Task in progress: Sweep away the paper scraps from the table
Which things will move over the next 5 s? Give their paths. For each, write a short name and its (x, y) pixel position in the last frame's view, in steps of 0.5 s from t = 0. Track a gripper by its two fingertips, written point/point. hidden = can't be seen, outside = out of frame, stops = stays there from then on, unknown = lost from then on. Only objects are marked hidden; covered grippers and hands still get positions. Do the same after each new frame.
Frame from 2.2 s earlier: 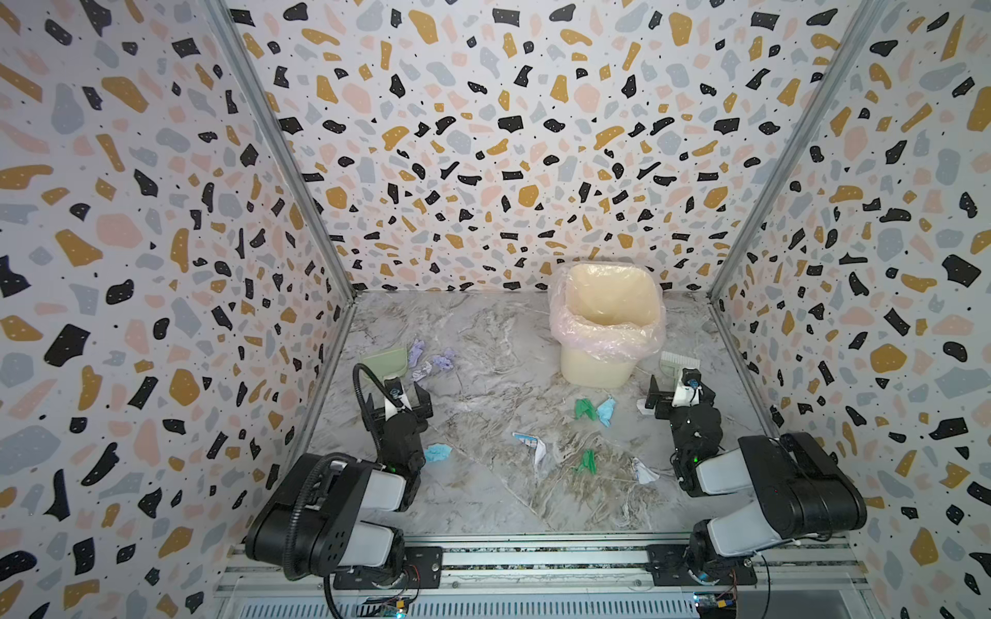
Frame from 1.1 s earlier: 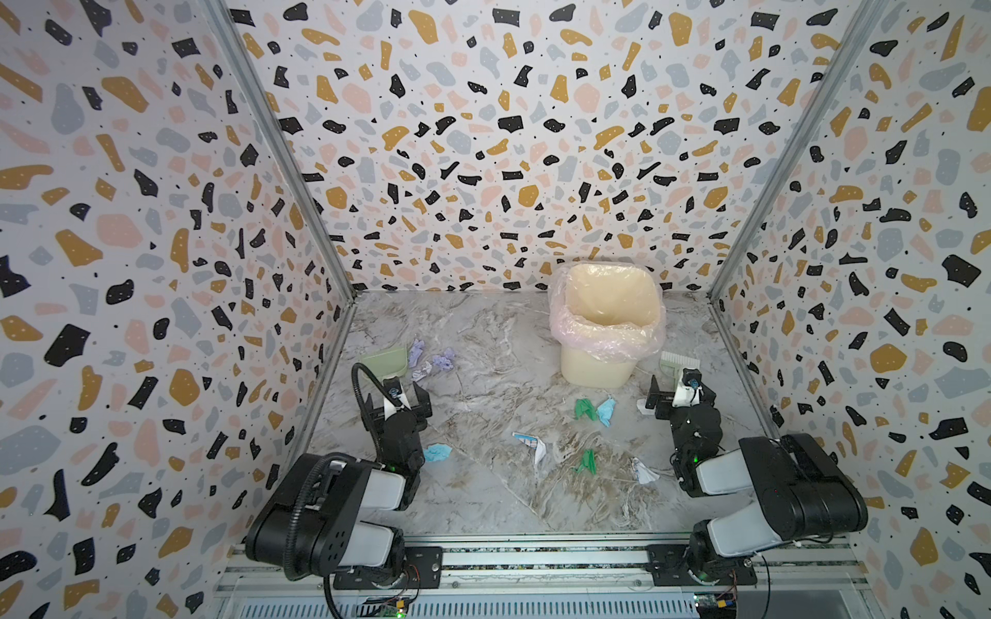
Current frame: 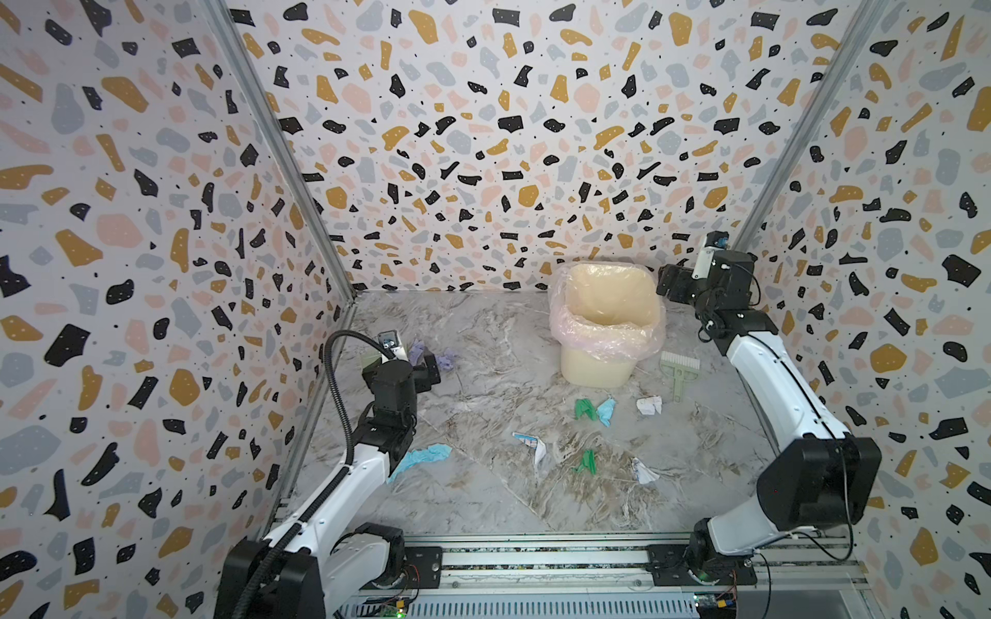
cream bin with pink liner: (607, 322) (607, 322) (592, 319) (567, 314) (535, 321) (522, 325) stops
robot's left gripper: (382, 359)/(425, 351) (385, 365)/(428, 357) (385, 366)/(428, 358) (381, 368)/(424, 361) (379, 369)/(423, 362) (379, 370)/(423, 363) (376, 371)/(420, 363) (374, 375)/(419, 366) (391, 382)/(434, 375) (409, 386)/(450, 383) (417, 389)/(457, 387)
robot's right gripper: (666, 267)/(701, 276) (650, 288)/(674, 295) (637, 297)/(653, 302) (601, 292)/(614, 294) (565, 294)/(578, 294) (549, 298)/(562, 297) (556, 286)/(582, 286) (605, 276)/(635, 278) (660, 355)/(693, 370) (678, 372)/(700, 383) (673, 382)/(688, 388)

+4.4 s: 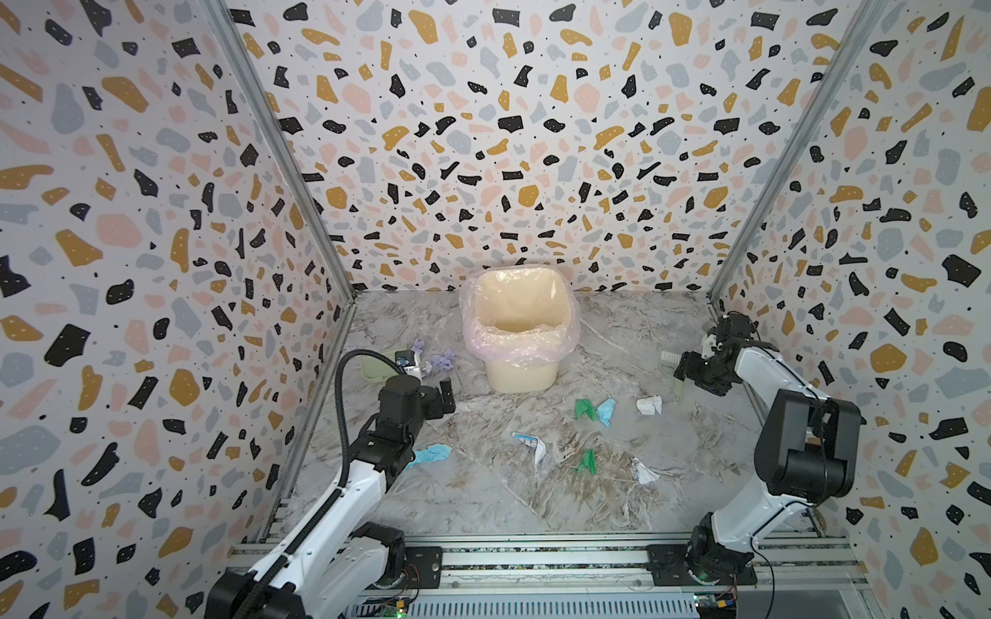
pale green hand brush: (678, 371) (678, 371) (678, 371) (679, 366) (680, 341) (618, 375) (587, 392) (581, 396) (574, 386) (563, 363) (561, 348)
robot's left gripper: (408, 386)/(449, 381) (417, 389)/(457, 387) (419, 391)/(459, 389) (420, 392)/(460, 391) (439, 394)/(478, 395) (510, 400)/(542, 407) (562, 402)/(586, 410) (567, 401)/(581, 403) (579, 394)/(581, 394) (552, 364)/(553, 364) (552, 347)/(553, 347)
robot's right gripper: (679, 371)/(703, 382) (672, 382)/(689, 389) (676, 386)/(686, 390) (678, 387)/(684, 389) (681, 361)/(688, 363) (623, 407)/(630, 407) (592, 426)/(599, 426) (588, 434)/(595, 432) (589, 435)/(596, 434) (599, 402)/(622, 397) (595, 390)/(597, 386)

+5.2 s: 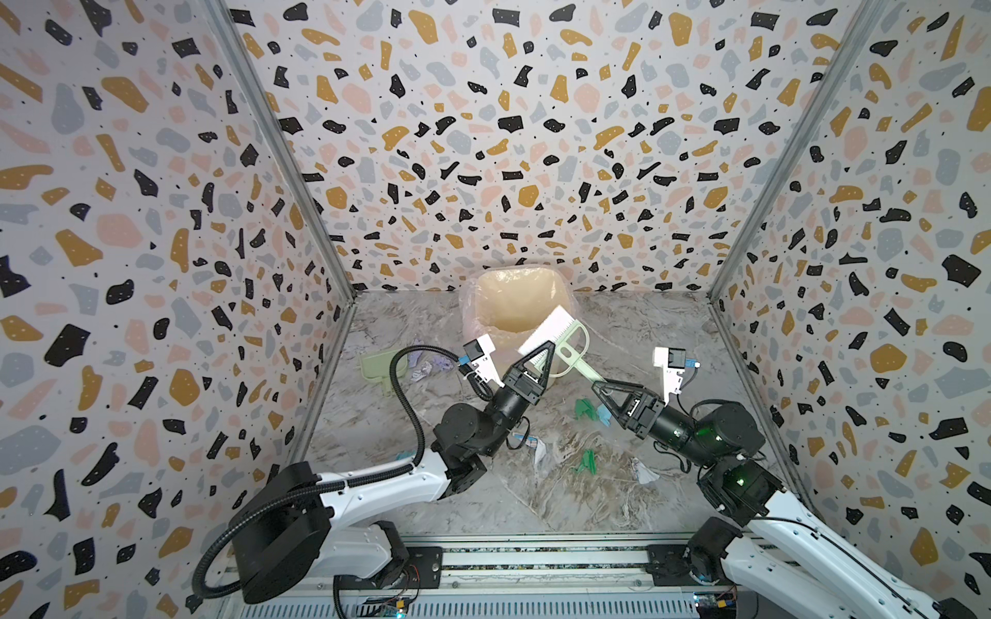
pale green hand brush: (562, 345) (560, 343) (559, 342) (558, 346) (581, 346) (610, 351) (623, 358) (636, 352) (646, 349) stops
robot's left gripper: (551, 344)/(551, 344) (549, 343)/(549, 342) (549, 344)/(550, 344) (548, 344)/(549, 344) (525, 355)/(545, 349) (435, 361)/(475, 341) (365, 379)/(409, 363) (364, 399)/(400, 386) (378, 393)/(403, 385) stops
robot's right gripper: (600, 386)/(599, 383) (603, 383)/(602, 382) (603, 380)/(603, 380) (600, 381)/(600, 381) (618, 377)/(618, 377) (646, 387)/(646, 387) (656, 393)/(657, 393) (661, 383)/(662, 383) (674, 377)/(675, 378) stops

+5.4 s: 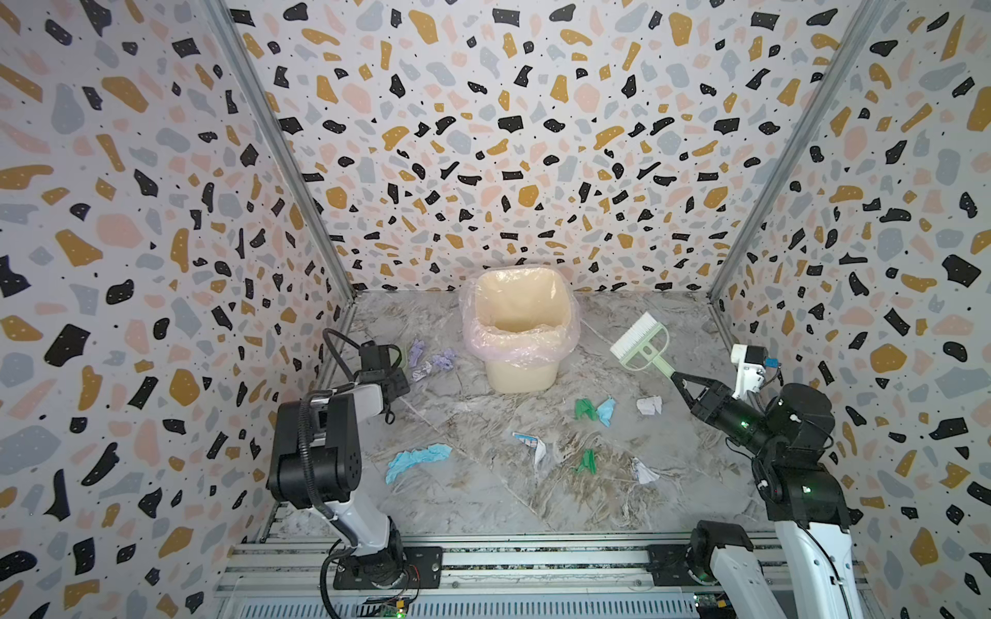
pale green hand brush: (646, 345) (646, 345) (646, 345) (646, 351) (646, 366) (647, 381) (648, 397) (651, 413) (641, 428) (618, 444) (616, 443)
pale green dustpan: (384, 367) (384, 367) (384, 367) (391, 370) (409, 379) (427, 388) (463, 411) (525, 455) (558, 482) (559, 498) (559, 501)
robot's left gripper: (385, 387)/(395, 383) (386, 388)/(394, 384) (386, 387)/(393, 384) (386, 386)/(393, 383) (377, 387)/(385, 384) (416, 405)/(424, 404) (441, 442)/(449, 441) (495, 479)/(503, 482) (522, 497)/(528, 504) (523, 505)/(529, 513) (524, 509)/(529, 516)
robot's right gripper: (675, 376)/(676, 377) (675, 376)/(676, 377) (676, 377)/(677, 377) (676, 377)/(677, 377) (672, 385)/(673, 386) (675, 396)/(677, 397) (671, 410)/(672, 411) (668, 423)/(670, 424) (655, 432)/(658, 432) (630, 440)/(633, 439) (624, 438)/(627, 438)

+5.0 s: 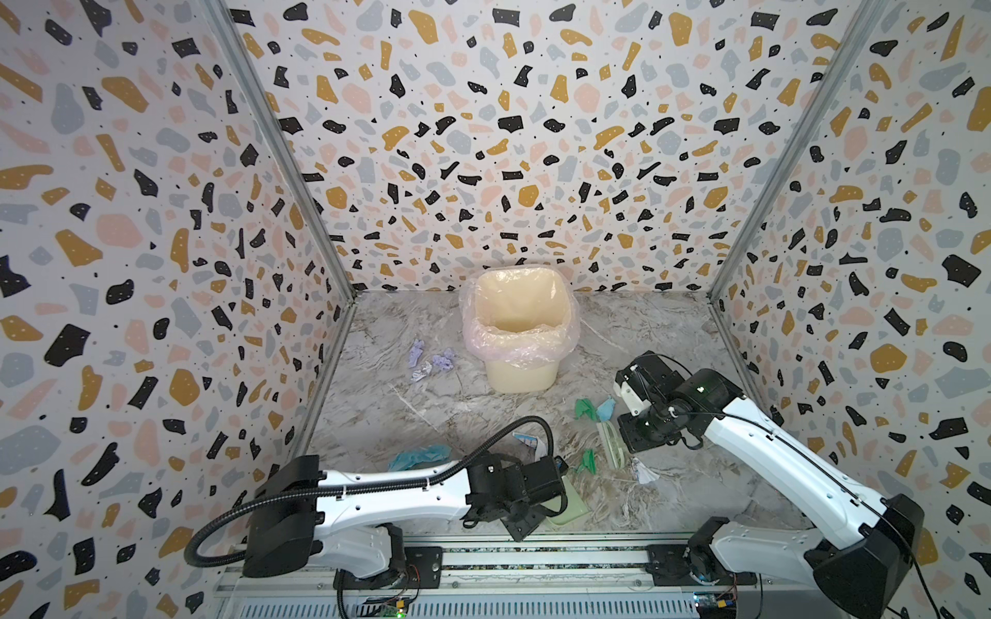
pale green hand brush: (616, 443) (611, 445) (608, 448) (604, 452) (610, 436) (616, 421) (625, 405) (635, 394) (631, 391) stops
pale green dustpan: (559, 501) (558, 501) (560, 497) (562, 494) (567, 481) (571, 468) (577, 449) (582, 408) (552, 359) (513, 320) hidden
green paper scrap: (588, 460) (588, 460) (587, 461) (585, 461) (580, 458) (574, 456) (571, 445) (574, 406) (545, 361) (506, 325) hidden
robot's left gripper: (524, 509)/(529, 516) (523, 511)/(528, 518) (525, 502)/(530, 509) (525, 501)/(531, 508) (528, 500)/(533, 507) (534, 496)/(539, 503) (536, 470)/(542, 477) (545, 432)/(552, 438) (516, 381)/(524, 386) (470, 336)/(478, 340) (473, 321)/(480, 327)
robot's right gripper: (624, 438)/(627, 438) (622, 438)/(624, 437) (621, 442)/(623, 441) (609, 445)/(612, 444) (590, 457)/(593, 456) (606, 441)/(608, 440) (647, 403)/(650, 403) (660, 396)/(662, 396) (656, 394)/(658, 394) stops

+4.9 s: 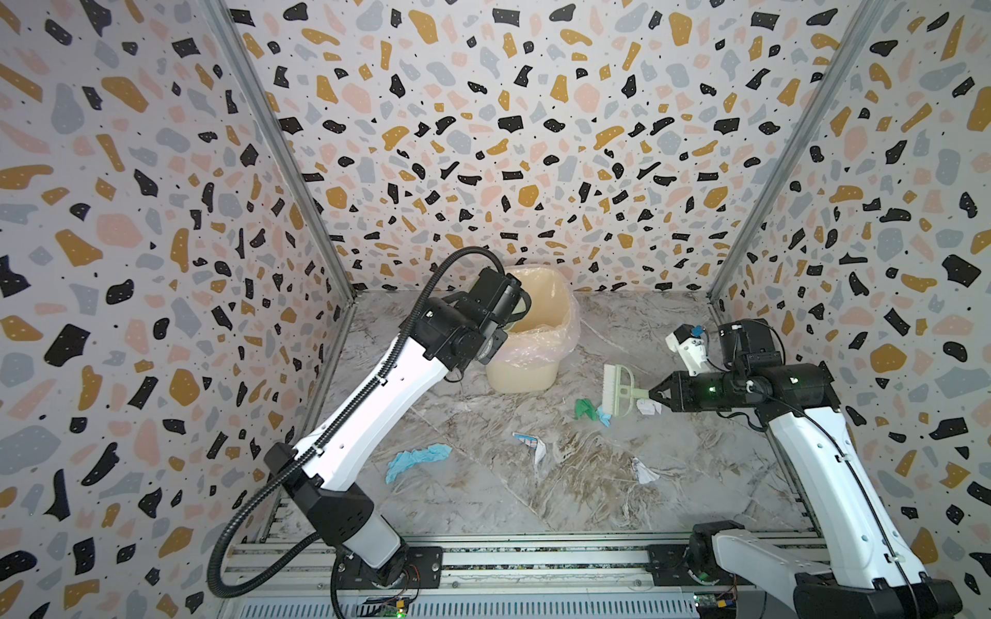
pale green hand brush: (624, 390) (624, 391) (622, 393) (622, 393) (652, 401) (660, 429) (668, 457) (666, 469) (650, 466) (643, 461) (636, 461)
pale green dustpan: hidden hidden (502, 292) (500, 291) (537, 272) (561, 358) (585, 444) (594, 487) (587, 493) stops
white paper scrap: (644, 472) (644, 472) (644, 472) (644, 472) (644, 472) (644, 472) (644, 472) (641, 472) (632, 471) (624, 470) (624, 470)
robot's left gripper: (471, 325)/(479, 330) (474, 303)/(479, 310) (483, 305)/(484, 312) (482, 303)/(483, 310) (513, 299)/(518, 307) (544, 400)/(549, 407) (558, 476)/(563, 484) (560, 491)/(563, 499) (551, 496)/(555, 504) stops
robot's right gripper: (650, 393)/(652, 393) (649, 393)/(651, 393) (649, 394)/(651, 394) (649, 394)/(651, 394) (670, 403)/(672, 404) (663, 437)/(666, 437) (670, 451)/(673, 450) (664, 463)/(667, 463) (648, 464)/(650, 464) (647, 450)/(649, 449) (635, 451)/(637, 450)

